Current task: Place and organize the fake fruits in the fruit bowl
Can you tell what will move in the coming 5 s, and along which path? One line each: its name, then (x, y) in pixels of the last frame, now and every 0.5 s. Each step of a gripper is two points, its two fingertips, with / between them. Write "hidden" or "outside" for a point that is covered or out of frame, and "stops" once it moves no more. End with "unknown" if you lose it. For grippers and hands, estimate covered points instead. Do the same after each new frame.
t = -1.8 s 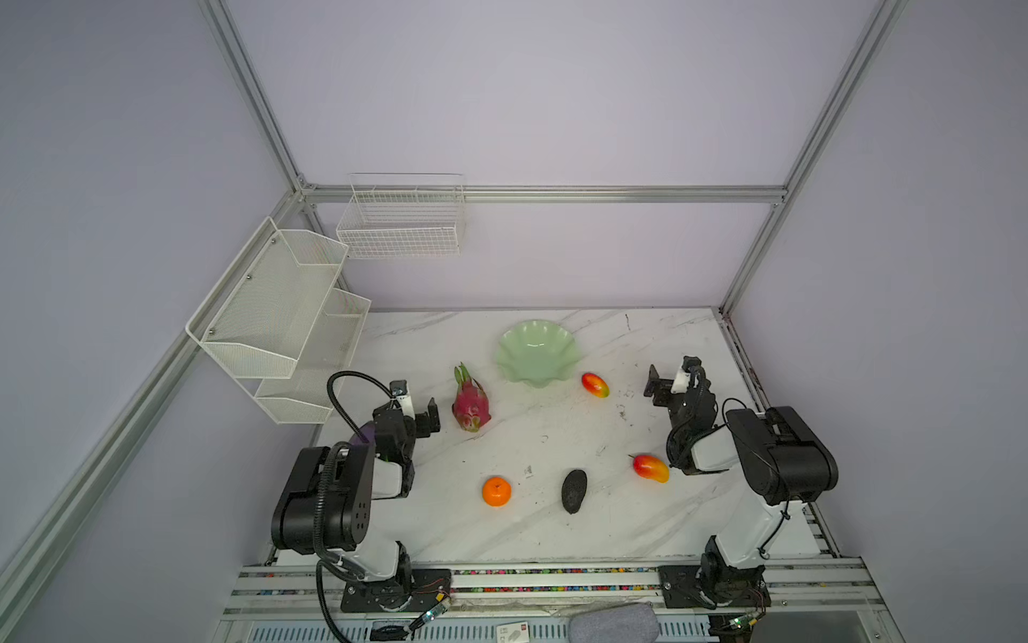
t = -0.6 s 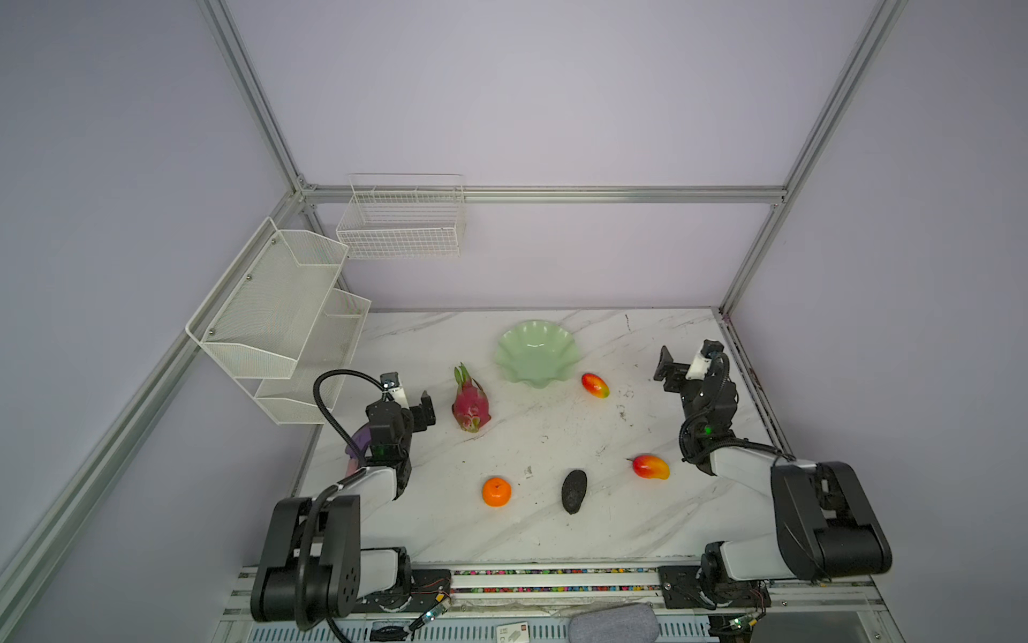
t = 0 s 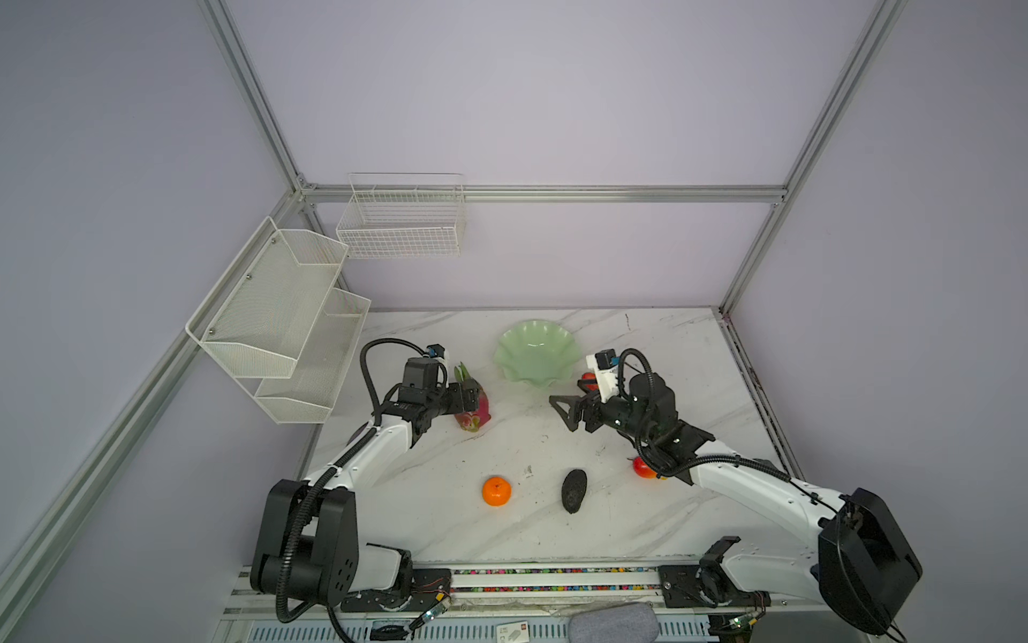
pink dragon fruit: (471, 402) (471, 402) (471, 402) (510, 332) (537, 335) (540, 347) stops
robot's left gripper: (442, 393)/(479, 390) (453, 409)/(489, 405) (454, 408)/(483, 406) (489, 326)/(518, 329) (525, 339)/(550, 349) (529, 349)/(552, 360) (526, 348)/(556, 363) (508, 333)/(544, 347) (476, 454)/(516, 467) (476, 481)/(515, 495) (482, 486)/(509, 496)
robot's right gripper: (552, 398)/(580, 383) (536, 416)/(560, 400) (540, 408)/(567, 396) (571, 379)/(596, 376) (578, 377)/(603, 375) (579, 381)/(603, 379) (581, 382)/(605, 380) (579, 397)/(605, 390) (546, 461)/(568, 444) stops

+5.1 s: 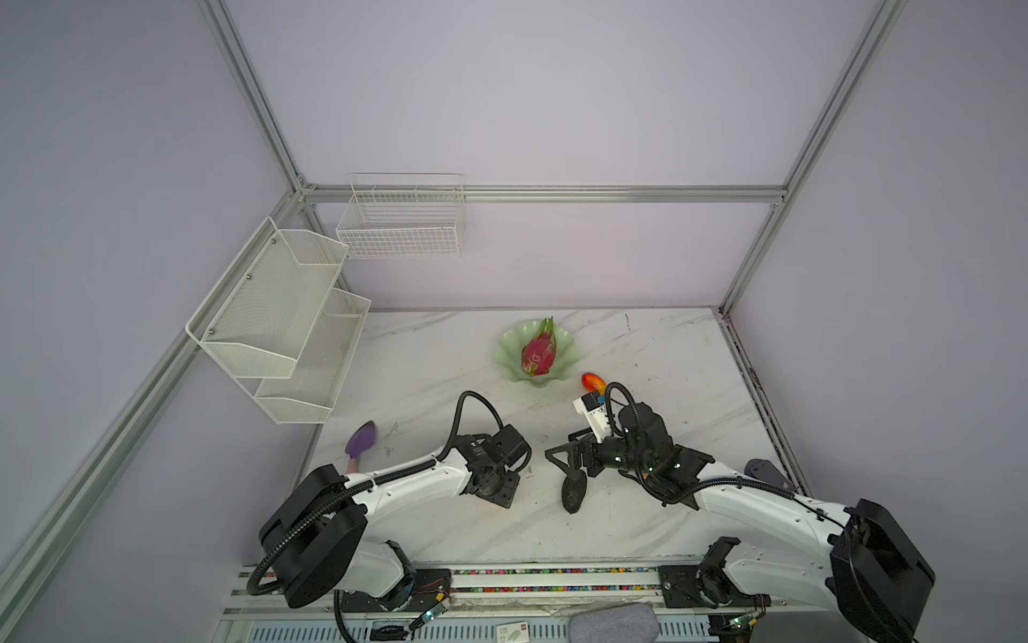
small red-yellow mango: (594, 384) (594, 384) (594, 384) (594, 384) (594, 384) (594, 384) (594, 384) (592, 380) (593, 371) (576, 342) (568, 343)
robot's left gripper: (486, 486)/(509, 495) (508, 415)/(531, 423) (499, 347)/(520, 352) (501, 351)/(521, 356) (498, 350)/(525, 358) (499, 328)/(532, 336) (523, 395)/(557, 413) (519, 410)/(553, 422) (514, 407)/(550, 418) (508, 404)/(545, 413) (504, 401)/(542, 410)
robot's right gripper: (547, 453)/(570, 438) (571, 398)/(595, 393) (571, 395)/(594, 390) (572, 395)/(596, 390) (575, 393)/(600, 389) (594, 386)/(624, 390) (590, 385)/(620, 385) (588, 388)/(608, 387) (590, 386)/(602, 385) (575, 351)/(586, 351) (563, 353)/(575, 353)

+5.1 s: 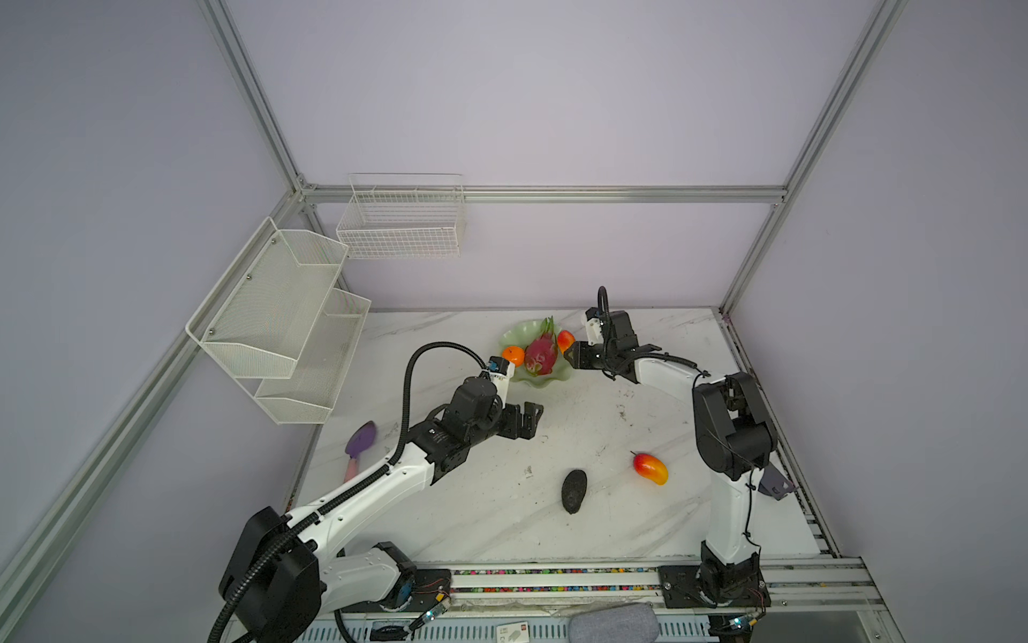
dark avocado: (573, 490) (573, 490) (573, 490) hidden hidden hidden hidden hidden hidden (527, 342) (527, 342)
robot's left gripper: (504, 401)/(542, 409) (506, 401)/(544, 410) (534, 427)/(567, 444) (555, 484)/(588, 506) (559, 480)/(575, 490) (520, 318)/(536, 324) (517, 323)/(530, 329) (520, 318)/(534, 326) (517, 324)/(538, 336) (512, 300)/(538, 315) (523, 373)/(554, 393)
robot's right gripper: (563, 354)/(576, 354) (564, 352)/(584, 353) (612, 399)/(649, 402) (620, 417)/(654, 423) (611, 420)/(644, 426) (576, 377)/(605, 377) (560, 367)/(587, 365) (563, 370)/(590, 367) (566, 370)/(595, 367) (603, 379)/(639, 384) (609, 401)/(641, 384)

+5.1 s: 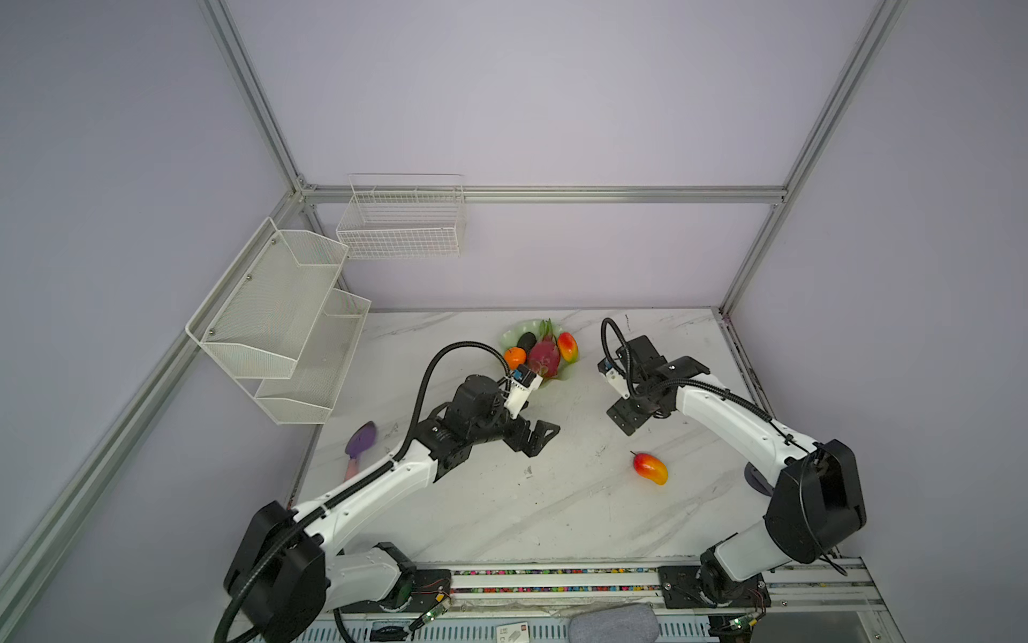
large red-yellow mango: (651, 468) (651, 468) (652, 471) (617, 435) (558, 371) stops
robot's left gripper: (527, 404)/(557, 428) (525, 423)/(554, 449) (518, 419)/(550, 443) (490, 403)/(529, 422) (472, 408)/(513, 418) (464, 405)/(506, 412) (463, 404)/(505, 412) (461, 403)/(503, 410) (459, 403)/(501, 410) (458, 405)/(500, 411) (427, 403)/(471, 402)
robot's right gripper: (619, 422)/(645, 397) (644, 474)/(660, 444) (646, 483)/(658, 459) (621, 443)/(628, 426) (559, 382)/(563, 364) (562, 374)/(567, 357) (559, 368)/(564, 351) (555, 372)/(561, 352) (554, 373)/(560, 351) (553, 374)/(564, 338) (645, 345)/(689, 332)

